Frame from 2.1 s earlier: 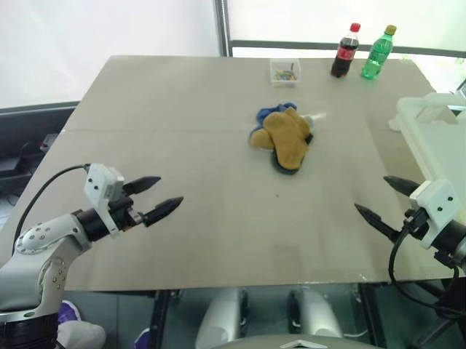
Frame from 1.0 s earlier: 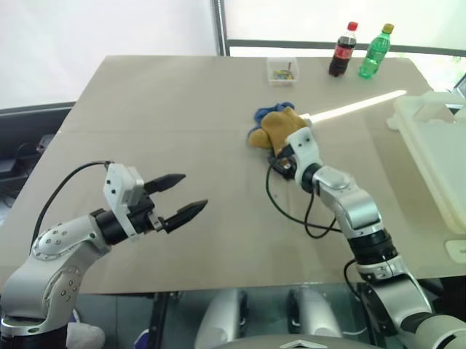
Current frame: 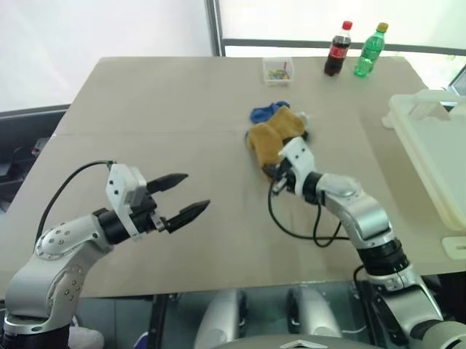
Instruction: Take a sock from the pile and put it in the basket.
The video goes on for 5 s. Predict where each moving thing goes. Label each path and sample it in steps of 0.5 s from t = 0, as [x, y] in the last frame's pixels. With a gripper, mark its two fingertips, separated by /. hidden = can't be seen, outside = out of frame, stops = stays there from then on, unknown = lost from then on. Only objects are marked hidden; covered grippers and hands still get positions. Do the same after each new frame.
mustard yellow sock: [267, 150] [267, 198] [274, 222] [277, 222] [278, 225] [279, 228] [277, 229] [277, 229] [271, 229] [269, 228] [267, 228]
mustard yellow sock: [280, 129] [280, 129] [280, 129] [280, 129] [280, 129] [280, 129] [280, 129] [280, 129] [273, 128] [244, 159] [214, 192]
left gripper: [189, 174]/[210, 200] [194, 181]/[214, 207] [210, 195]/[228, 222] [233, 197]/[248, 220] [234, 213]/[243, 222] [231, 215]/[242, 225] [231, 209]/[246, 226] [208, 182]/[228, 198] [205, 179]/[227, 194] [195, 188]/[217, 203] [186, 200]/[207, 215]
right gripper: [267, 166]/[262, 168] [286, 216]/[283, 220] [299, 230]/[297, 238] [308, 210]/[303, 222] [313, 218]/[308, 223] [316, 209]/[310, 220] [315, 191]/[305, 210] [280, 135]/[269, 145] [263, 138]/[253, 146] [234, 170]/[229, 175] [211, 195]/[207, 202]

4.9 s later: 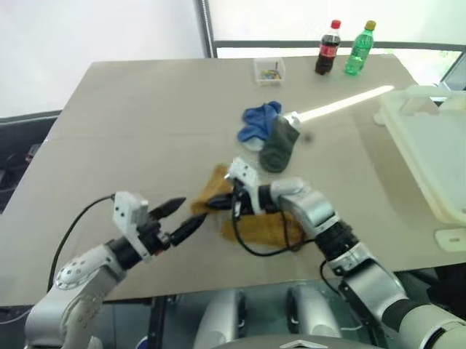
mustard yellow sock: [267, 228] [267, 228] [267, 228] [270, 229] [271, 229] [271, 229] [272, 229] [275, 230] stops
mustard yellow sock: [215, 190] [209, 197] [212, 197] [232, 183] [248, 186] [254, 186] [264, 192] [280, 209] [280, 224] stops
left gripper: [186, 198]/[208, 213] [182, 209]/[203, 221] [179, 218]/[203, 227] [178, 207]/[203, 215] [198, 195]/[221, 200] [219, 192]/[229, 195] [228, 193]/[233, 195] [233, 199]/[240, 203] [234, 212]/[240, 216] [231, 213]/[237, 217] [231, 212]/[238, 221]
right gripper: [209, 200]/[205, 204] [217, 178]/[213, 194] [229, 151]/[222, 166] [251, 158]/[248, 164] [270, 168]/[267, 172] [278, 171]/[275, 175] [294, 180]/[290, 184] [317, 201]/[309, 205] [319, 217]/[312, 220] [313, 222]/[305, 225] [317, 219]/[305, 226]

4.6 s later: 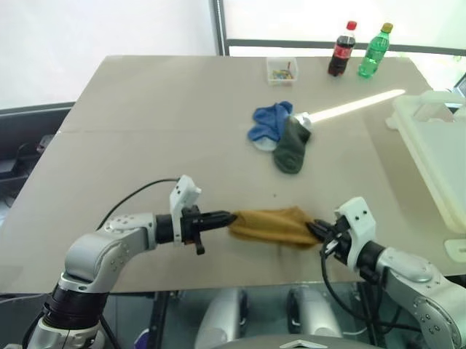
mustard yellow sock: [275, 230] [276, 230] [278, 231] [280, 231] [280, 231] [280, 231] [282, 232] [287, 229] [291, 227] stops
mustard yellow sock: [277, 225] [278, 228] [280, 230] [281, 231] [281, 231] [281, 231] [283, 230] [287, 227] [291, 225] stops
left gripper: [232, 212]/[237, 217] [230, 212]/[239, 222] [229, 212]/[240, 228] [229, 211]/[242, 230] [235, 213]/[248, 231] [236, 219]/[249, 236] [242, 226]/[253, 239] [256, 221]/[267, 233] [269, 216]/[278, 229] [273, 213]/[280, 230] [276, 217]/[280, 242]
right gripper: [313, 220]/[305, 223] [318, 218]/[305, 227] [323, 217]/[305, 230] [326, 214]/[307, 229] [321, 210]/[308, 224] [307, 226]/[303, 230] [304, 226]/[300, 231] [306, 227]/[302, 231] stops

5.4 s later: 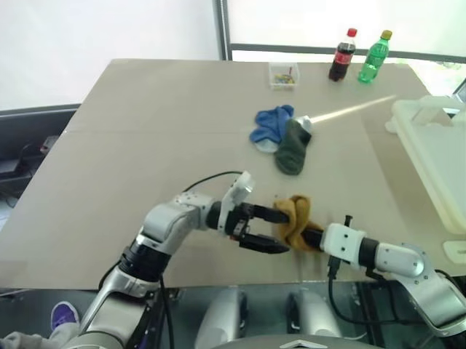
mustard yellow sock: [298, 226] [295, 224] [297, 225] [298, 229] [306, 230] [305, 229] [304, 230] [302, 231] [300, 232] [363, 140] [452, 108]
mustard yellow sock: [298, 224] [295, 222] [297, 224] [298, 229] [306, 230] [305, 229] [304, 229] [302, 230] [300, 231] [363, 139] [452, 106]
left gripper: [290, 219]/[290, 249] [283, 204]/[284, 228] [303, 212]/[302, 240] [306, 230]/[306, 255] [313, 232]/[312, 255] [314, 230]/[313, 250] [298, 222]/[300, 245] [274, 210]/[277, 239] [249, 198]/[255, 232] [254, 187]/[264, 220] [261, 180]/[273, 212]
right gripper: [304, 230]/[301, 234] [302, 229]/[300, 233] [302, 230]/[300, 234] [303, 231]/[301, 235] [322, 221]/[319, 227] [314, 205]/[304, 224] [306, 206]/[293, 226] [308, 215]/[297, 232] [309, 225]/[302, 237] [363, 141]/[360, 146] [457, 107]/[453, 112]

